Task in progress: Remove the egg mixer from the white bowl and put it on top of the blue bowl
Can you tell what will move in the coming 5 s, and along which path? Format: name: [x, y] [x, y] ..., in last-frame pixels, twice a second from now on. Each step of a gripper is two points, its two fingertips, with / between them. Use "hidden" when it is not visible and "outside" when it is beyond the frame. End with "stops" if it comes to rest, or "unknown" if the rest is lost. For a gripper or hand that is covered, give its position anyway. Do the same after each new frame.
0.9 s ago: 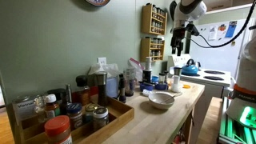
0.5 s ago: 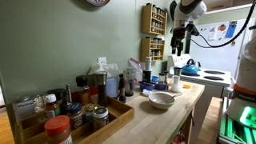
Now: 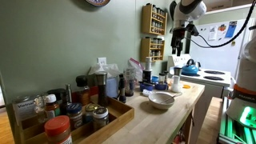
metal egg mixer whisk: [171, 98] [171, 98] [171, 98] [171, 98] [171, 98] [171, 98] [171, 98] [167, 97] [162, 77] [157, 74] [155, 74]
gripper: [178, 56]/[174, 54] [174, 64]/[176, 64] [160, 76]/[166, 83] [161, 82]/[167, 89] [159, 90]/[163, 95] [162, 95]/[165, 99] [164, 99]/[167, 102] [164, 100]/[165, 101] [158, 77]/[158, 77] [156, 74]/[156, 74] [151, 74]/[151, 74]

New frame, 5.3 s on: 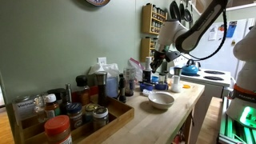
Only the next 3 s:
metal egg mixer whisk: [156, 73] [153, 77] [149, 80] [148, 81] [146, 83] stops
gripper: [154, 72]/[153, 73] [156, 75]/[155, 76] [150, 76]/[150, 77] [147, 75]/[146, 76] [145, 82]/[145, 82] [143, 83]/[142, 83] [146, 83]/[145, 84]

